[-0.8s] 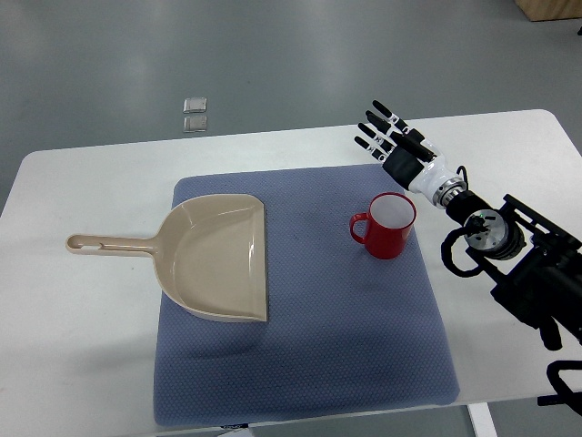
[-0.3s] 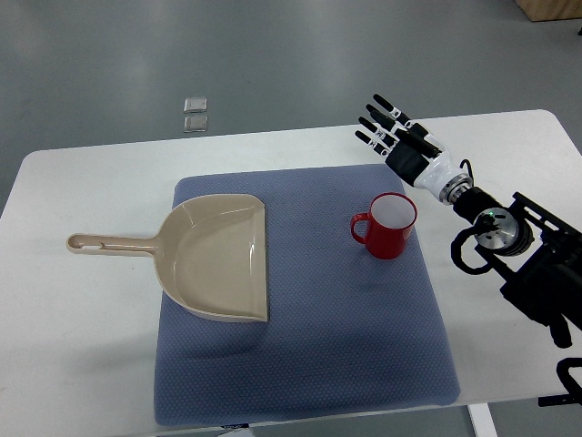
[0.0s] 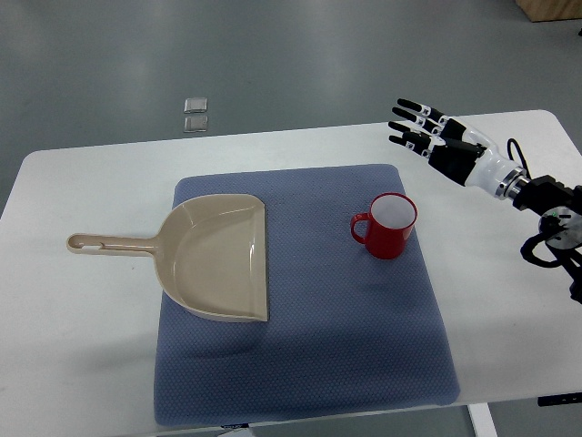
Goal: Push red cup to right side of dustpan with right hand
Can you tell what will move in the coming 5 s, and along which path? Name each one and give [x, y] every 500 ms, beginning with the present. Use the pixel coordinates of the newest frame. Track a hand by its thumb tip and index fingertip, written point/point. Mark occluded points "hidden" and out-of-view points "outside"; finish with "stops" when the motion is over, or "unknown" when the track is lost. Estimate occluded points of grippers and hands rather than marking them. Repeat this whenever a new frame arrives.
red cup: [387, 226] [387, 226] [387, 226] [387, 226] [385, 227] [376, 229] [351, 234] [333, 241] [318, 250] [300, 255] [296, 257]
right robot hand: [404, 136]/[398, 101] [446, 172]/[438, 121] [423, 211]/[413, 159] [401, 243]/[389, 191] [384, 249]/[373, 196] [363, 250]/[353, 198] [337, 251]/[329, 198] [318, 259]/[310, 206] [302, 269]/[293, 215] [283, 273]/[275, 217] [278, 277]/[271, 220]

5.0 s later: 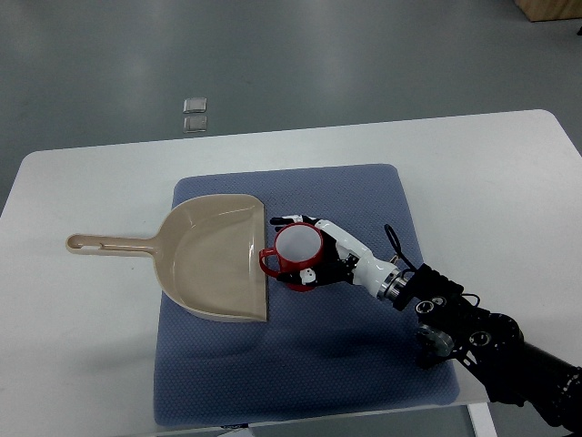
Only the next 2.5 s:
red cup: [296, 257] [283, 259] [291, 260] [297, 261] stops
right robot hand: [278, 277]/[271, 220] [271, 273]/[262, 215] [282, 247]/[277, 191] [309, 211]/[303, 161] [390, 147]/[369, 113] [421, 137]/[401, 106]

